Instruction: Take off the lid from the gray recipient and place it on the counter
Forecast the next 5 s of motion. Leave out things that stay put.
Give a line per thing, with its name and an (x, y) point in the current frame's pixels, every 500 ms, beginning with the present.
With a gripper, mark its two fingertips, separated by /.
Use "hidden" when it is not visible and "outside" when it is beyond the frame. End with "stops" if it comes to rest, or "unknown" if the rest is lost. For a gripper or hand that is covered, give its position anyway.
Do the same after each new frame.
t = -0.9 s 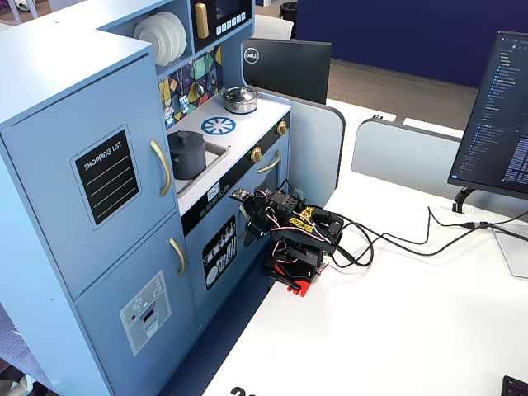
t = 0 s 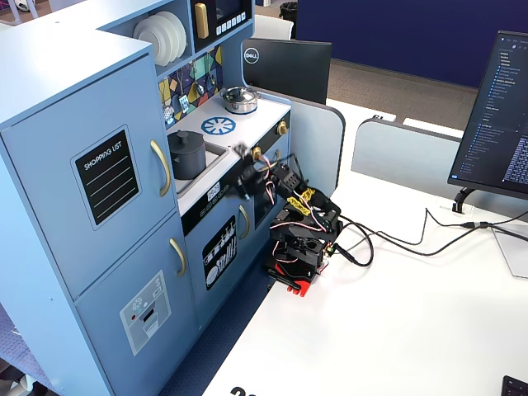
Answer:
gray round lid with knob: (185, 141) (185, 141) (185, 141) (185, 141) (185, 141) (184, 134) (215, 122) (229, 123) (230, 133) stops
black robot gripper: (224, 196)/(229, 191) (204, 166)/(214, 158) (189, 146)/(202, 135) (178, 144)/(190, 133) (172, 144)/(177, 137) (174, 131)/(179, 125) (209, 120)/(214, 115) (223, 121)/(229, 117) (224, 131)/(230, 127) (222, 135)/(237, 128) (220, 132)/(236, 126)

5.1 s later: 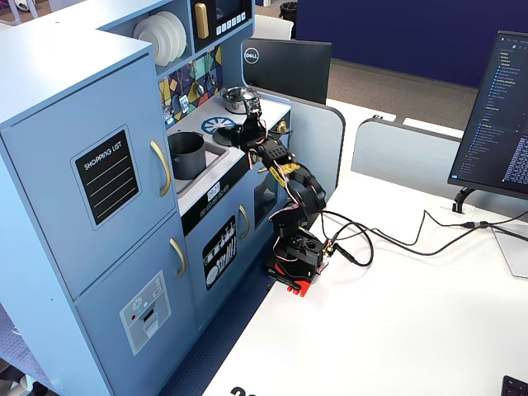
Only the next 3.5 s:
black robot gripper: (219, 131)/(236, 125) (232, 207)/(239, 203) (240, 241)/(243, 239) (245, 247)/(247, 245) stops

